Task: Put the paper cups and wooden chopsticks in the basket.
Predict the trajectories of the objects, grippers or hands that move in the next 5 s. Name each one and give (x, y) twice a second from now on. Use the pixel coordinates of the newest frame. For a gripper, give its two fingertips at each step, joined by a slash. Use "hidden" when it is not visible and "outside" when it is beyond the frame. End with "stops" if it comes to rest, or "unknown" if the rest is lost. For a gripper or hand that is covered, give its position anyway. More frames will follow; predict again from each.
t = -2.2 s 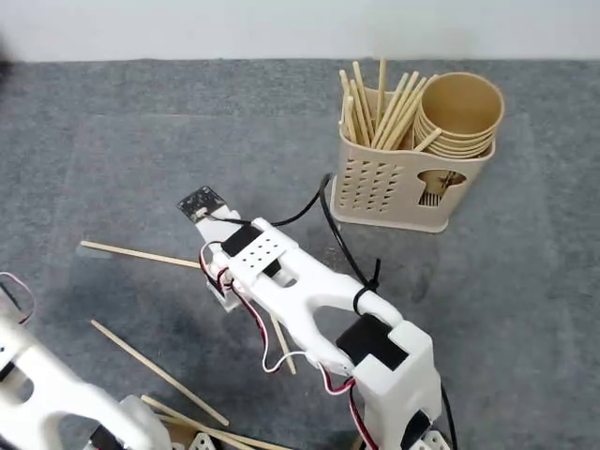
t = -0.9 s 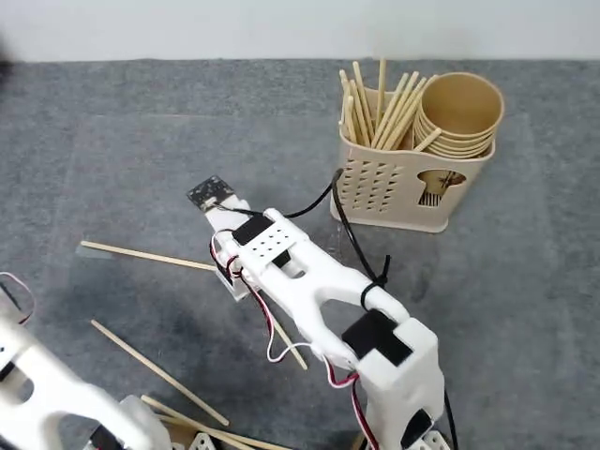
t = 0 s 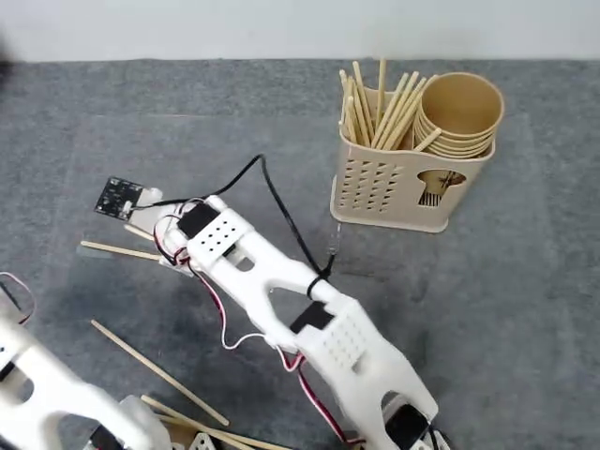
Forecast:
wooden chopstick: (157, 257) (157, 258) (157, 260) (157, 260) (157, 260) (157, 260) (157, 260) (162, 244) (167, 229) stops
wooden chopstick: (197, 260) (178, 270) (158, 308) (147, 329) (142, 340) (143, 339) (143, 336) (159, 287) (171, 249) stops
right gripper: (190, 262)/(196, 254) (172, 272)/(177, 263) (172, 282)/(186, 262) (156, 312)/(169, 290) (143, 339)/(155, 315) (142, 347)/(152, 327) (148, 344)/(155, 331) (165, 299)/(173, 280) (172, 265)/(183, 241) (177, 249)/(187, 236) (191, 253)/(197, 245)

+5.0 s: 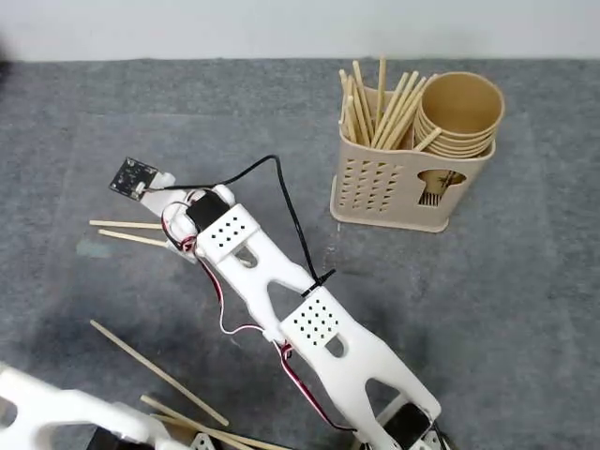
wooden chopstick: (168, 226) (168, 226) (168, 226) (168, 226) (171, 230) (176, 236) (180, 241) (189, 247) (199, 255) (207, 266) (206, 272)
wooden chopstick: (172, 245) (175, 261) (170, 278) (169, 280) (177, 274) (187, 266) (197, 258) (206, 262) (214, 270) (217, 278) (215, 283)
right gripper: (191, 253)/(197, 245) (192, 272)/(198, 263) (186, 283)/(193, 272) (176, 291)/(185, 275) (183, 286)/(193, 270) (195, 278)/(204, 263) (206, 270)/(215, 256) (212, 273)/(221, 260) (216, 280)/(226, 268) (220, 292)/(233, 274) (205, 297)/(223, 274)

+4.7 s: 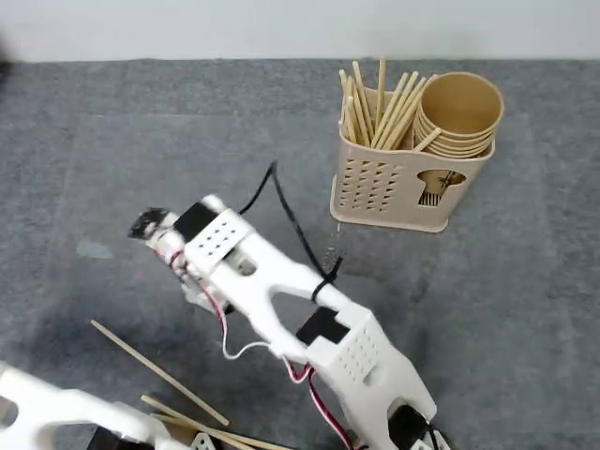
wooden chopstick: (210, 271) (203, 272) (202, 281) (216, 293) (218, 299) (216, 304) (214, 300) (207, 322) (200, 345) (197, 353) (195, 352)
wooden chopstick: (218, 281) (213, 284) (211, 297) (227, 317) (229, 319) (227, 316) (225, 313) (221, 337) (216, 361) (214, 371) (214, 371)
right gripper: (221, 296)/(236, 277) (194, 298)/(215, 273) (204, 302)/(221, 279) (224, 313)/(241, 283) (221, 316)/(237, 289) (211, 317)/(226, 295) (206, 308)/(221, 290) (210, 334)/(222, 317) (213, 360)/(224, 344) (211, 368)/(220, 353) (204, 364)/(214, 350)

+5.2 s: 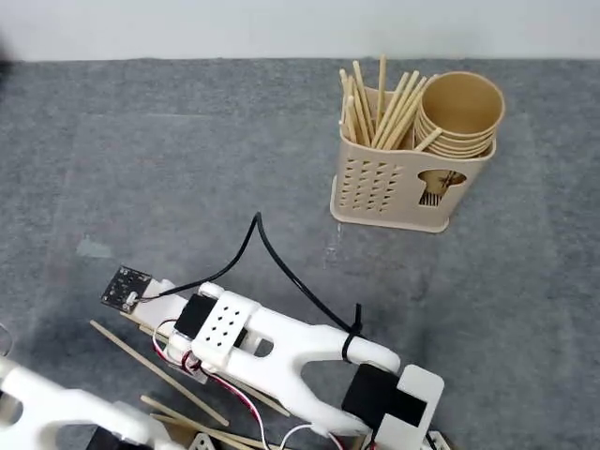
wooden chopstick: (195, 352) (197, 353) (197, 353) (196, 352) (209, 327) (217, 288) (273, 185) (364, 81) (376, 106) (370, 140) (370, 140)
right gripper: (202, 363)/(211, 349) (205, 364)/(212, 354) (205, 364)/(211, 355) (201, 360)/(206, 352) (211, 333)/(217, 326) (219, 297)/(226, 289) (266, 182)/(275, 177) (362, 53)/(372, 50) (384, 61)/(418, 56) (377, 123)/(420, 115) (360, 212)/(378, 206)

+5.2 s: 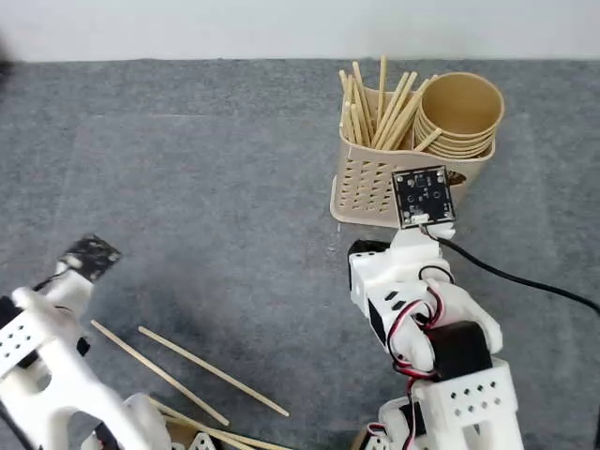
wooden chopstick: (214, 371) (214, 371) (214, 371) (213, 370) (212, 367) (212, 366) (212, 366) (212, 366) (214, 363) (217, 359) (228, 356)
wooden chopstick: (159, 372) (159, 372) (159, 372) (164, 361) (172, 342) (176, 338) (177, 337) (177, 337) (177, 336) (176, 334) (172, 354)
left gripper: (84, 351)/(66, 330) (106, 359)/(93, 330) (128, 368)/(120, 330) (143, 358)/(140, 324) (149, 338)/(147, 315) (154, 345)/(153, 315) (171, 366)/(174, 329) (186, 380)/(195, 341) (197, 376)/(206, 347) (209, 363)/(213, 351) (222, 362)/(223, 352)
right gripper: (352, 247)/(361, 243) (351, 255)/(359, 250) (349, 262)/(357, 257) (352, 265)/(360, 260) (358, 263)/(365, 257) (360, 262)/(367, 256) (360, 262)/(367, 256) (360, 262)/(367, 256) (360, 262)/(367, 256) (360, 262)/(367, 256) (376, 252)/(384, 247)

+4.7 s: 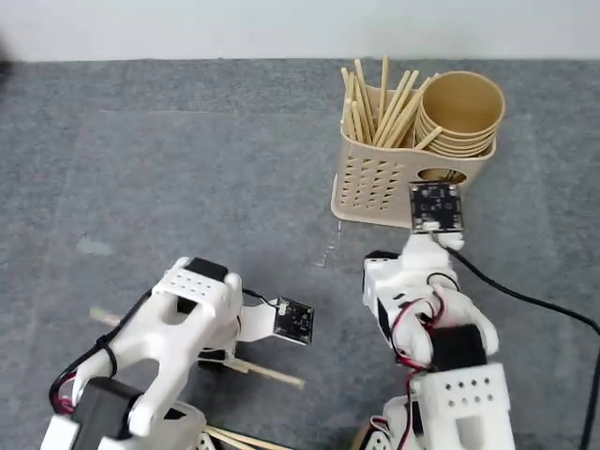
wooden chopstick: (222, 358) (232, 354) (231, 296) (237, 228) (274, 119) (318, 40) (364, 91) (364, 140) (364, 145) stops
wooden chopstick: (170, 341) (174, 363) (176, 361) stops
left gripper: (214, 363)/(217, 352) (227, 361)/(227, 352) (227, 303)/(226, 293) (238, 231)/(235, 221) (289, 104)/(283, 98) (342, 4)/(331, 2) (372, 14)/(348, 12) (322, 80)/(288, 69) (247, 207)/(221, 181) (232, 283)/(216, 252) (236, 319)/(226, 288)
right gripper: (367, 258)/(376, 252) (382, 248)/(390, 244) (388, 247)/(395, 243) (393, 247)/(401, 242) (400, 247)/(407, 241) (405, 247)/(412, 241) stops

